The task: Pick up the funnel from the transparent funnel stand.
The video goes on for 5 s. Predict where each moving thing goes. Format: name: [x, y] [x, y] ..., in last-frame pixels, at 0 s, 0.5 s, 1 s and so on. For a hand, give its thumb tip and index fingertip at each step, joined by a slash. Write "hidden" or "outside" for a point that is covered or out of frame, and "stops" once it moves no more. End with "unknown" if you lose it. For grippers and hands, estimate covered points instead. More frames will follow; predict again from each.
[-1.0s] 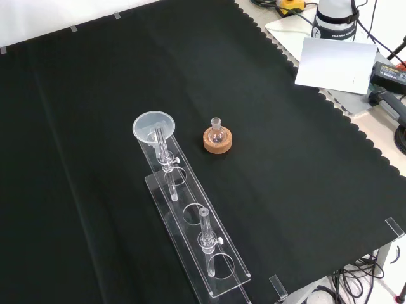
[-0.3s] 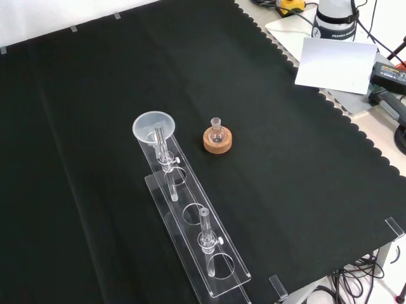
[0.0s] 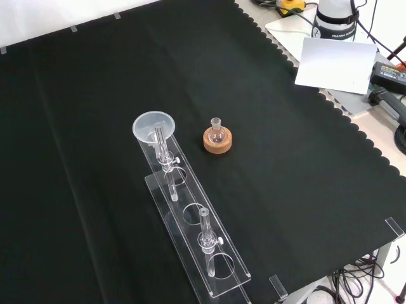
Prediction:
five-fingered robot hand: outside outside outside outside [181, 76]/[116, 68] [183, 90]/[117, 85] [186, 112]/[119, 114] [186, 121]/[120, 127] [186, 127]/[121, 135] [186, 130]/[121, 139] [185, 131]/[121, 141]

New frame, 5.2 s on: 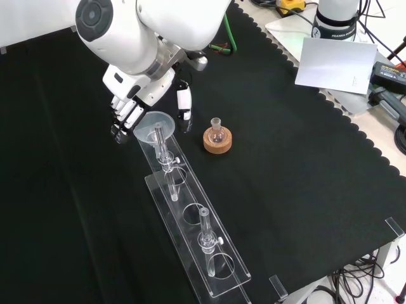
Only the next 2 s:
translucent plastic funnel: [154, 130] [155, 130] [156, 129] [155, 110] [171, 85]
five-fingered robot hand: [185, 131]/[121, 141] [185, 132]/[124, 140] [185, 133]/[126, 139] [181, 118]/[121, 117] [199, 94]/[139, 87]

